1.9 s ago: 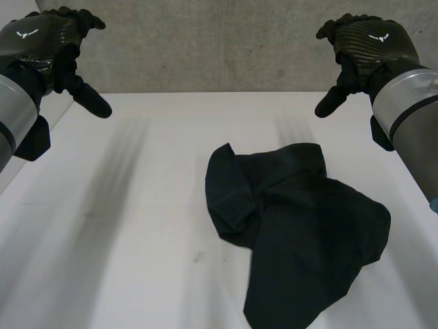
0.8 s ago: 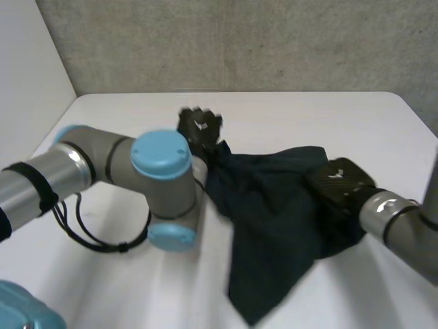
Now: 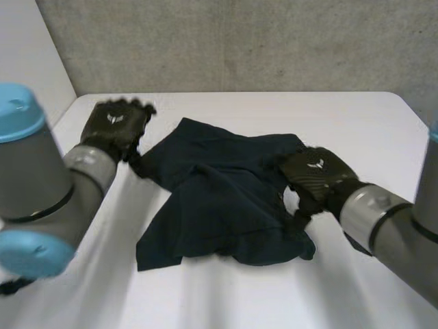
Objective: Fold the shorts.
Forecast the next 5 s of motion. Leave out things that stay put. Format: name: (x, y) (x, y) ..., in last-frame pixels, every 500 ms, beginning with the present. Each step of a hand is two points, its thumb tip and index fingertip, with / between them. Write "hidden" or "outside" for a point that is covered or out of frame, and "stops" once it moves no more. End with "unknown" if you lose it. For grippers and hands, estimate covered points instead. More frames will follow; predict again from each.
dark shorts: (224, 195) (224, 195) (224, 195) (224, 195) (221, 147) (217, 87) (213, 27) (222, 152) (218, 185) (214, 225) (214, 225)
left black-gloved robot hand: (143, 174)/(154, 112) (154, 261)/(163, 205) (154, 268)/(166, 229) (154, 257)/(166, 224) outside outside outside (139, 181)/(145, 156) (120, 216)/(134, 179) (139, 203)/(164, 143) (162, 177)/(177, 149)
right black-gloved robot hand: (292, 232)/(272, 164) (297, 248)/(282, 206) (301, 250)/(287, 215) (303, 247)/(288, 213) (305, 185)/(292, 156) (307, 109)/(296, 85) (309, 32)/(300, 14) (268, 176)/(257, 151) (292, 222)/(277, 201) (311, 261)/(297, 244) (310, 265)/(295, 247)

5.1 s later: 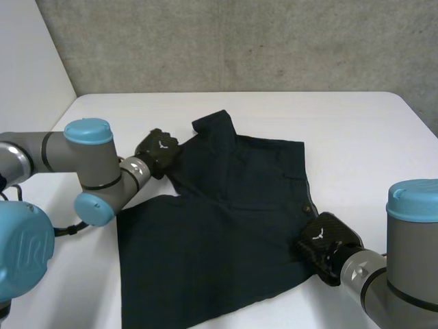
dark shorts: (214, 225) (213, 225) (210, 222) (212, 217) (214, 214) (218, 213) (231, 216) (238, 207) (226, 197) (225, 198) (223, 202)
left black-gloved robot hand: (166, 172)/(179, 151) (155, 176)/(161, 155) (138, 175)/(149, 144) (140, 263)/(156, 204) (154, 316)/(171, 267) (147, 309)/(165, 270) (144, 274)/(163, 236) (166, 198)/(178, 167) (165, 172)/(175, 136) (154, 178)/(165, 134) (151, 180)/(162, 125)
right black-gloved robot hand: (310, 266)/(294, 248) (311, 266)/(296, 247) (311, 265)/(297, 246) (306, 231)/(287, 199) (311, 231)/(295, 199) (324, 235)/(309, 207) (333, 231)/(316, 207) (311, 190)/(295, 165) (297, 183)/(283, 146) (293, 212)/(280, 171) (241, 223)/(226, 186)

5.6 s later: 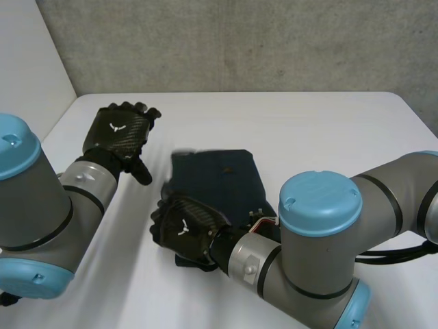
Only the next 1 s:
dark shorts: (220, 206) (220, 212) (219, 216)
left black-gloved robot hand: (148, 182)/(159, 114) (188, 219)/(199, 161) (178, 191)/(190, 123)
right black-gloved robot hand: (179, 236)/(161, 204) (260, 218)/(237, 168) (268, 180)/(246, 123)

